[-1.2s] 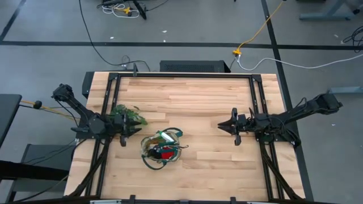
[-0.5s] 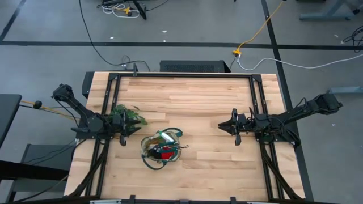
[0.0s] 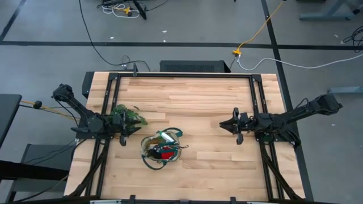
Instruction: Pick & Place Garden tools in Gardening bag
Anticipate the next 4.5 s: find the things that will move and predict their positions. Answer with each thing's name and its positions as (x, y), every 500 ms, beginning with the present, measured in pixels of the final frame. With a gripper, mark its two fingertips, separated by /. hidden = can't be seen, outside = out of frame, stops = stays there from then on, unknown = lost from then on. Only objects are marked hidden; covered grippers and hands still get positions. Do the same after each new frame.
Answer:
robot's left gripper: (141, 122)/(142, 127) (142, 119)/(142, 124) (139, 103)/(141, 107) (136, 97)/(139, 100) (135, 96)/(138, 99) (134, 95)/(137, 98) (143, 121)/(141, 126) stops
robot's right gripper: (219, 126)/(219, 124) (234, 116)/(233, 115) (251, 106)/(250, 104) (244, 109)/(243, 107) (235, 128)/(234, 126) stops

